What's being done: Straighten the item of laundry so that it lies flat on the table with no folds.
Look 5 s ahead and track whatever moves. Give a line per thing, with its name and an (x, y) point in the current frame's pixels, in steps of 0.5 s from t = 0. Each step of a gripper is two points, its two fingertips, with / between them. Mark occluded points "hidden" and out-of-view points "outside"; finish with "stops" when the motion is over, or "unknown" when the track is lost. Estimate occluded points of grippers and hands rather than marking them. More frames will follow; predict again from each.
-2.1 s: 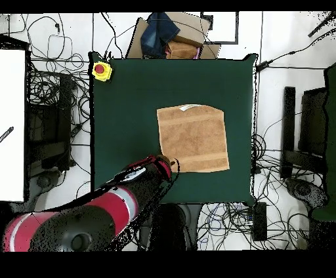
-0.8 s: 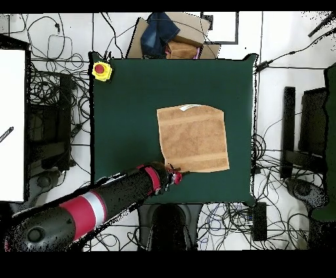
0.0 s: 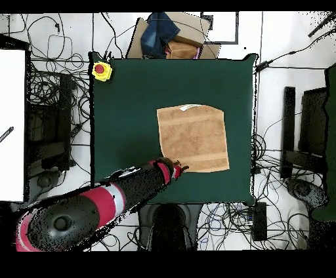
gripper: (179, 162)/(186, 164) (175, 157)/(182, 159) (171, 156)/(179, 158) (172, 155)/(180, 157) (172, 151)/(180, 153) (168, 141)/(176, 143) (168, 133)/(176, 136) (169, 130)/(177, 133) (169, 130)/(177, 133) (165, 128)/(172, 131) (155, 124)/(163, 126)

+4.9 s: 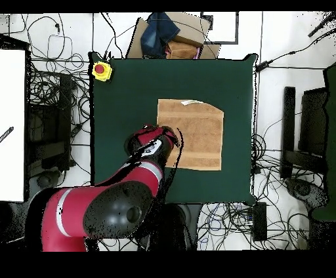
gripper: (158, 125)/(166, 128) (146, 121)/(154, 124) (143, 122)/(151, 125) (150, 124)/(158, 127) (156, 133)/(164, 135) (169, 140)/(177, 142) (178, 144)/(185, 146) (178, 143)/(186, 145) (177, 142)/(185, 144) (172, 140)/(180, 142) (161, 136)/(169, 138)

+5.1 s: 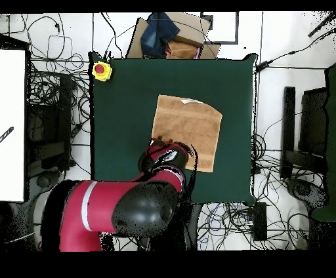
tan towel: (185, 133) (185, 133) (182, 134) (178, 136) stops
gripper: (161, 136)/(169, 138) (161, 136)/(169, 138) (157, 137)/(165, 138) (149, 144)/(158, 145) (147, 151)/(155, 152) (146, 151)/(154, 151) (146, 151)/(154, 152) (142, 160)/(150, 160) (136, 182)/(144, 182) (142, 185)/(150, 186) (164, 166)/(172, 169)

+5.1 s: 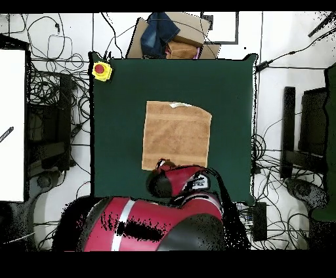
gripper: (170, 159)/(179, 163) (181, 136)/(189, 139) (180, 127)/(188, 130) (181, 133)/(189, 135) (180, 155)/(188, 156) (170, 163)/(178, 165) (162, 168)/(171, 169) (162, 167)/(170, 169) (163, 167)/(171, 169) (168, 165)/(176, 168) (179, 171)/(188, 175)

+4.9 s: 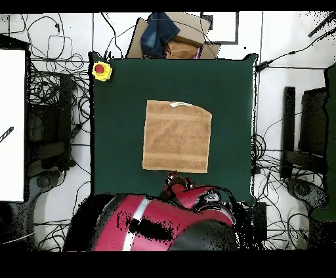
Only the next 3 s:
gripper: (178, 171)/(187, 174) (176, 166)/(185, 169) (171, 155)/(179, 158) (176, 147)/(185, 150) (177, 148)/(185, 150) (178, 148)/(186, 151) (175, 147)/(184, 149)

